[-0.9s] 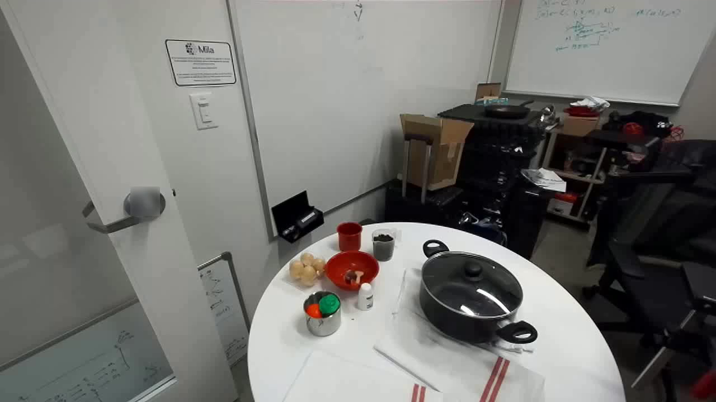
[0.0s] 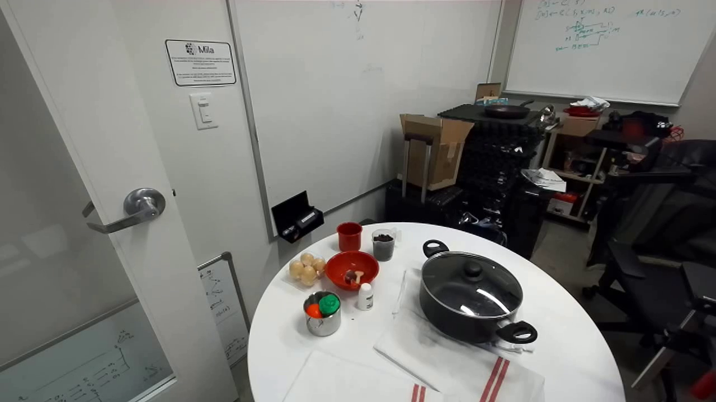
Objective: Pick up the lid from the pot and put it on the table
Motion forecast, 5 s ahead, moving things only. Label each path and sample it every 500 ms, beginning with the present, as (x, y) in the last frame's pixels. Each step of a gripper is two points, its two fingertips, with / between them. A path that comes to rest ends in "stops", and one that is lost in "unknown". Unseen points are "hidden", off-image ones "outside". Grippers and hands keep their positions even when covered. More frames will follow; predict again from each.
gripper: outside outside (631, 133)/(619, 139) (562, 180)/(533, 191) (531, 211)/(499, 223) (512, 243)/(481, 255) (495, 260)/(463, 268) (486, 264)/(454, 269) (487, 270)/(455, 276) (481, 270)/(462, 273) (480, 269)/(463, 271)

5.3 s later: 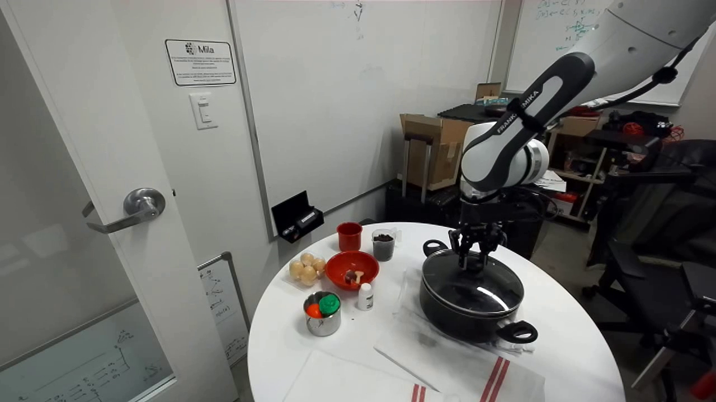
glass pot lid with black knob: (473, 281) (477, 265) (458, 256) (444, 266) (442, 271) (428, 308) (418, 339) (410, 368) (403, 390) (399, 392) (397, 392)
gripper: (481, 267)/(465, 269) (486, 251)/(470, 254) (467, 236)/(452, 240) (447, 246)/(435, 256) (447, 247)/(435, 258) (433, 279)/(422, 294) (413, 316)/(405, 336) (400, 343)/(394, 365) (403, 363)/(397, 384) (397, 365)/(390, 388) (383, 346)/(368, 385)

